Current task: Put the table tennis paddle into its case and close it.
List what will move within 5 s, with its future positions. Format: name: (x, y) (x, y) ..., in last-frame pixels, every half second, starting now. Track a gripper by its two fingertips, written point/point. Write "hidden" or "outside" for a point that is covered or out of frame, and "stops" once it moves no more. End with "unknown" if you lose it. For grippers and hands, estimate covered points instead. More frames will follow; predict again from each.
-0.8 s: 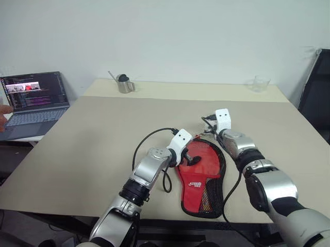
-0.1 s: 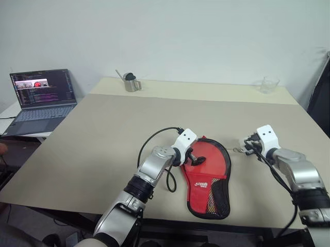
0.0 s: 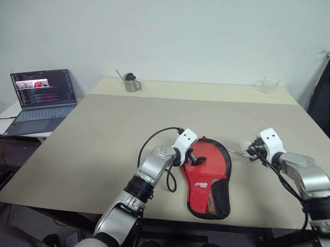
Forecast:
red and black paddle case: (207, 177) (209, 180) (211, 184) (211, 185) (209, 185) (207, 184) (203, 182) (202, 181) (202, 181) (201, 179) (202, 173)
white plush zipper charm: (249, 149) (250, 170) (251, 191) (250, 204) (245, 204) (249, 200) (242, 198) (242, 197) stops
left gripper: (206, 158)/(198, 145) (207, 159)/(199, 146) (209, 160)/(201, 146) (208, 160)/(201, 147) (204, 161)/(197, 146) (202, 155)/(194, 137) (173, 153)/(170, 133) (169, 155)/(166, 135) (164, 157)/(161, 137) stops
right gripper: (247, 153)/(251, 146) (251, 175)/(254, 167) (254, 196)/(257, 188) (254, 210)/(256, 200) (249, 209)/(251, 199) (252, 210)/(255, 186) (245, 150)/(257, 132) (232, 153)/(239, 143) (218, 156)/(220, 153) (216, 153)/(218, 150) (214, 148)/(215, 143)

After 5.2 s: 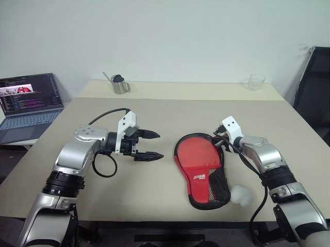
red and black paddle case: (202, 170) (202, 170) (206, 171) (206, 171) (207, 171) stops
white plush zipper charm: (241, 196) (241, 196) (245, 199) (246, 198) (246, 198) (249, 200) (253, 203) (257, 218) (259, 233) (260, 245) (257, 244)
left gripper: (164, 156)/(160, 136) (170, 157)/(167, 137) (198, 150)/(192, 132) (204, 155)/(197, 138) (209, 160)/(201, 144) (212, 162)/(203, 146) stops
right gripper: (213, 146)/(214, 140) (207, 146)/(213, 137) (233, 151)/(244, 138) (236, 176)/(243, 158) (239, 201)/(241, 179) (244, 208)/(246, 189) (251, 208)/(254, 196) (255, 223)/(258, 212) (259, 237)/(261, 226) (261, 246)/(263, 240) (258, 246)/(260, 238)

